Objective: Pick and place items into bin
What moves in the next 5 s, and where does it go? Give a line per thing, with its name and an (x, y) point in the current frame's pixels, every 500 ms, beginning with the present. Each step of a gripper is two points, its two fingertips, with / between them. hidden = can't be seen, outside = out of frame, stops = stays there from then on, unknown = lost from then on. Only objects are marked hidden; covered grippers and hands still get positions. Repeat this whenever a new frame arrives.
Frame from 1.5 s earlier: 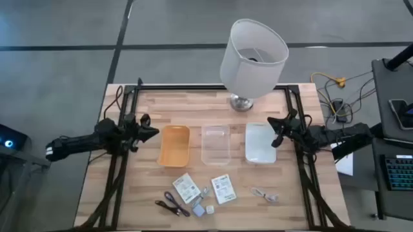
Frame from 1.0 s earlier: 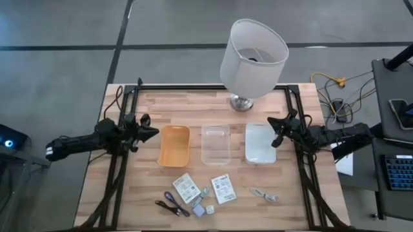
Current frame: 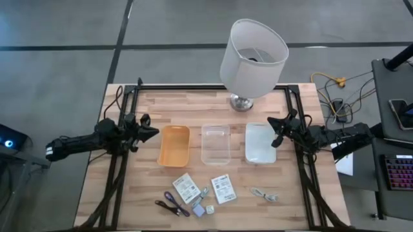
robot's left gripper: (161, 132)/(161, 132) (161, 132)/(161, 132) (161, 132)/(161, 132) (155, 127)/(155, 127) (143, 122)/(143, 122) (146, 126)/(146, 126) (159, 138)/(159, 138) (166, 141)/(166, 141) (166, 141)/(166, 141) (167, 139)/(167, 139) (167, 136)/(167, 136)
robot's right gripper: (267, 118)/(267, 118) (267, 117)/(267, 117) (268, 125)/(268, 125) (264, 122)/(264, 122) (227, 137)/(227, 137) (231, 169)/(231, 169) (259, 201)/(262, 192) (256, 204)/(260, 195) (260, 198)/(263, 190) (262, 195)/(265, 187) (259, 193)/(262, 189)

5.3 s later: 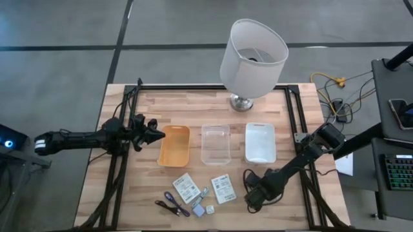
white coiled cable: hidden hidden (196, 138) (181, 139) (179, 137) (182, 133) (182, 126) (182, 123) (182, 122) (180, 133) (175, 146)
robot's left gripper: (167, 136)/(167, 136) (167, 134)/(167, 134) (162, 130)/(162, 130) (170, 135)/(170, 135) (176, 135)/(174, 137) (178, 128)/(176, 131) (176, 118)/(174, 121) (181, 117)/(180, 120) (187, 117)/(186, 119) (185, 122)/(185, 122) (176, 141)/(176, 141)
robot's right gripper: (260, 191)/(261, 191) (233, 183)/(233, 183) (195, 136)/(195, 136) (175, 142)/(175, 141) (176, 137)/(176, 137) (180, 133)/(180, 132) (181, 126)/(182, 126) (182, 122)/(183, 122) (182, 123)/(183, 123) (191, 131)/(193, 129) (200, 128)/(205, 125)

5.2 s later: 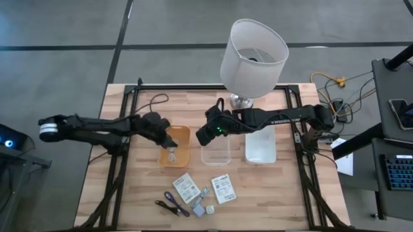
black coiled cable: (168, 208) (168, 208) (168, 208) (168, 208) (168, 208) (165, 200) (161, 189) (159, 189) (170, 157) (173, 144) (179, 151)
purple coiled cable: (177, 204) (177, 204) (177, 204) (177, 204) (177, 205) (174, 198) (169, 184) (178, 176) stops
robot's left gripper: (176, 144)/(177, 145) (177, 143)/(177, 147) (160, 172)/(159, 177) (167, 200)/(166, 208) (166, 202)/(165, 211) (163, 208)/(163, 208) (164, 189)/(164, 189) (157, 196)/(157, 196) (171, 162)/(172, 162) (174, 147)/(177, 147) (168, 167)/(170, 171)
robot's right gripper: (200, 129)/(205, 126) (202, 135)/(206, 130) (209, 137)/(211, 130) (212, 139)/(213, 131) (213, 138)/(215, 131) (213, 134)/(215, 127) (212, 133)/(214, 126) (212, 132)/(214, 126) stops

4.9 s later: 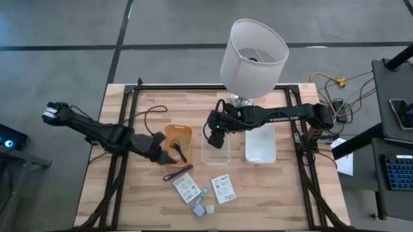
purple coiled cable: (178, 173) (178, 173) (178, 173) (178, 172) (178, 170) (177, 162) (175, 154) (175, 147) (179, 142) (176, 145) (172, 147)
robot's left gripper: (172, 161)/(175, 163) (162, 177)/(164, 182) (172, 177)/(175, 183) (169, 175)/(173, 180) (171, 177)/(171, 178) (172, 186)/(172, 186) (166, 167)/(167, 167) (174, 160)/(175, 160) (179, 152)/(179, 152) (174, 155)/(179, 153) (170, 186)/(172, 192)
robot's right gripper: (212, 129)/(215, 123) (214, 128)/(217, 121) (215, 124)/(218, 118) (216, 124)/(218, 118) (215, 124)/(218, 118) (215, 124)/(218, 118) (215, 125)/(218, 118) (215, 125)/(218, 119) (215, 125)/(218, 119) (215, 126)/(218, 120) (216, 152)/(215, 146)

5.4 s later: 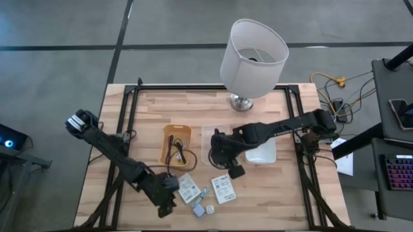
white and green charger: (210, 209) (210, 209) (210, 209) hidden hidden hidden (214, 172) hidden (222, 138) stops
robot's left gripper: (175, 200)/(176, 206) (172, 204)/(172, 211) (166, 202)/(165, 210) (164, 198)/(164, 206) (163, 196)/(163, 204) (163, 196)/(162, 204) (163, 196)/(162, 204) (163, 196)/(162, 204) (163, 195)/(162, 202) (180, 209)/(177, 215) (191, 219)/(191, 219)
robot's right gripper: (220, 166)/(217, 161) (225, 198)/(220, 187) (216, 211)/(216, 197) (213, 216)/(212, 202) (210, 216)/(209, 204) (210, 211)/(209, 204) (211, 158)/(215, 152) (209, 148)/(211, 144) (206, 194)/(209, 183) (216, 197)/(220, 187) (234, 196)/(237, 188)

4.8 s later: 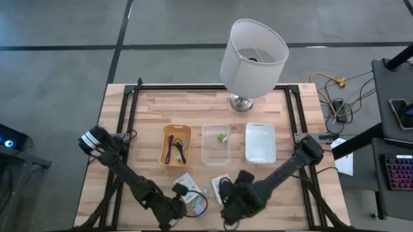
light blue charger: (199, 211) (203, 207) (212, 197) (212, 197) hidden hidden hidden hidden hidden hidden hidden
pale gray bundled cable: (200, 197) (201, 197) (206, 186) (206, 186) (206, 186) (206, 186) (206, 186) hidden hidden (205, 187) (205, 187)
robot's left gripper: (187, 214)/(187, 214) (199, 211)/(199, 211) (194, 208)/(194, 209) (173, 210)/(173, 217) (178, 207)/(180, 211) (182, 200)/(184, 204) stops
robot's right gripper: (229, 196)/(233, 187) (233, 195)/(236, 189) (226, 203)/(228, 195) (219, 208)/(211, 197) (219, 196)/(212, 188) (218, 199)/(209, 196) (215, 202)/(207, 195) (212, 202)/(209, 192) (213, 200)/(210, 190) (216, 199)/(208, 193) (216, 198)/(207, 194)

